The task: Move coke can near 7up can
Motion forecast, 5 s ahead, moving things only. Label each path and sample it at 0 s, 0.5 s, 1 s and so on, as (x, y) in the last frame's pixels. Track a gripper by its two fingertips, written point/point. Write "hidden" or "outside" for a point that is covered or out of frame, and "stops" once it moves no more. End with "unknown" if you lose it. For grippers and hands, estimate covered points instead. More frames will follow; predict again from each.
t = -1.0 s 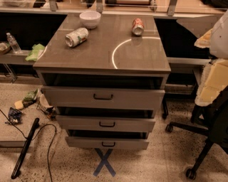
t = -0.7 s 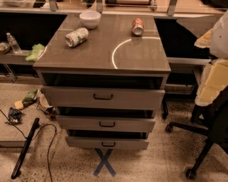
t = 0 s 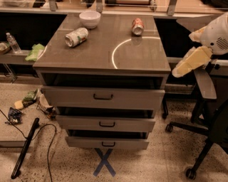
red coke can: (138, 27) (138, 27) (138, 27) (138, 27) (138, 27) (138, 27) (138, 27) (138, 27) (137, 27) (134, 26) (131, 25)
robot gripper with yellow fingers: (175, 74)/(190, 36) (168, 67)/(191, 38) (161, 58)/(187, 36) (154, 49)/(180, 33) (146, 40)/(173, 30) (141, 27)/(165, 22) (132, 23)/(156, 21) (127, 25)/(150, 23) (127, 27)/(143, 26) (127, 26)/(139, 25) (126, 26)/(135, 24)

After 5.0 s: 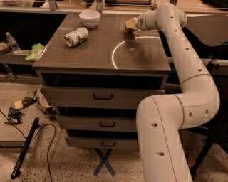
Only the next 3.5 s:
red coke can: (131, 25) (125, 25) (118, 29) (109, 33) (102, 34) (98, 35) stops
robot gripper with yellow fingers: (126, 26)/(135, 24) (120, 24)/(129, 22) (114, 29)/(121, 26) (107, 34)/(112, 29) (101, 36)/(106, 31) (98, 36)/(106, 30) (102, 32)/(117, 24) (105, 28)/(124, 20)

